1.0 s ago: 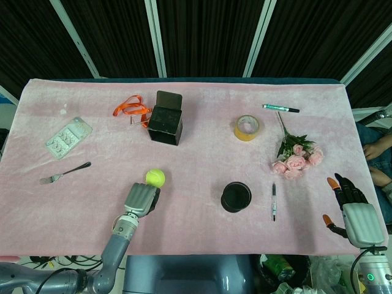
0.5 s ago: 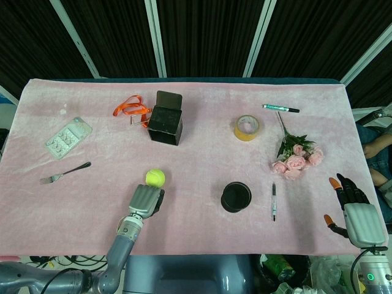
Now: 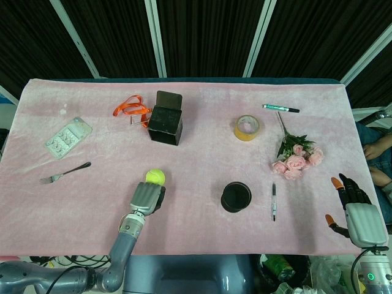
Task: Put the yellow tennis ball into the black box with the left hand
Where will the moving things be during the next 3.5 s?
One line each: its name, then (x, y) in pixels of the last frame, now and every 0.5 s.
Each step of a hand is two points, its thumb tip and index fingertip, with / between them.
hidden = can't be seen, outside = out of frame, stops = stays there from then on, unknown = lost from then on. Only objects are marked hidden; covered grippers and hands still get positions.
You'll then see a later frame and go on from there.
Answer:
yellow tennis ball: (155, 178) (151, 171) (157, 153) (161, 141) hidden hidden hidden (169, 130)
left robot hand: (164, 188)/(156, 194) (161, 181)/(154, 187) (167, 164)/(161, 168) (170, 149)/(164, 153) (174, 137)/(169, 142) (175, 136)/(169, 141) (172, 139)/(167, 144) (170, 143)/(165, 148)
right robot hand: (327, 216)/(333, 178) (328, 216)/(334, 178) (330, 214)/(337, 178) (332, 213)/(341, 177) (333, 213)/(343, 176) stops

